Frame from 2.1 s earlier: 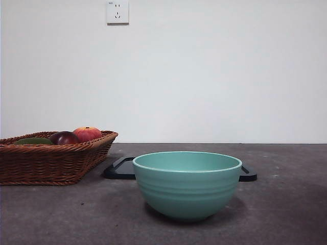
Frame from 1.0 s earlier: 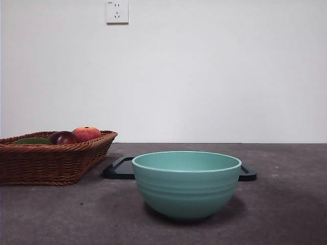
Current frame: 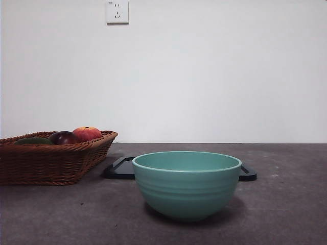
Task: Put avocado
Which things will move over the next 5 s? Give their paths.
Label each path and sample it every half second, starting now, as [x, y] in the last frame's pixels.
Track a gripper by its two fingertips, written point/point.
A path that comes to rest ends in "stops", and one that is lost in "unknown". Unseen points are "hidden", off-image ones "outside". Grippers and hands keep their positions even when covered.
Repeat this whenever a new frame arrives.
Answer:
dark green avocado: [33, 152] [33, 152] [33, 152] [33, 152] [33, 152] [33, 152] [34, 150] [46, 89] [132, 67] [173, 112] [189, 176]
left gripper: outside [0, 11]/[22, 5] [0, 30]/[6, 26] [0, 69]/[35, 71] [12, 121]/[54, 128] [19, 152]/[60, 155] [22, 152]/[45, 156] [32, 87]/[63, 89] [115, 70]/[152, 62] [155, 116]/[193, 112] [170, 176]/[210, 182]

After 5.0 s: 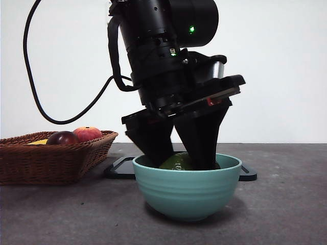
dark green avocado: [189, 176] [192, 182] [192, 182] [192, 182] [192, 182] [192, 182] [192, 182] [190, 180] [186, 157] [180, 140] [179, 151]
teal bowl: [187, 185] [187, 185] [187, 185] [187, 185] [187, 185] [187, 185] [187, 185] [186, 184] [182, 161] [179, 140] [177, 152]
left gripper: [170, 178]/[208, 184] [174, 146]/[233, 137] [106, 32]/[150, 5] outside outside outside outside outside outside outside outside
right gripper: outside outside outside outside outside [235, 55]/[276, 86] [197, 142]/[244, 147] [206, 170]/[229, 170] [209, 152]/[213, 152] [202, 134]/[205, 135] [194, 133]/[212, 134]

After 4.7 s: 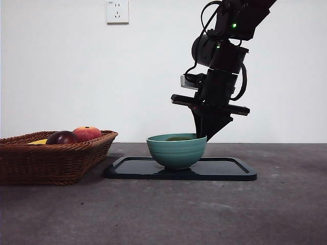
right gripper: [200, 144]/[203, 144] [189, 123]/[220, 124] [218, 56]/[261, 60] outside outside outside outside outside outside outside outside

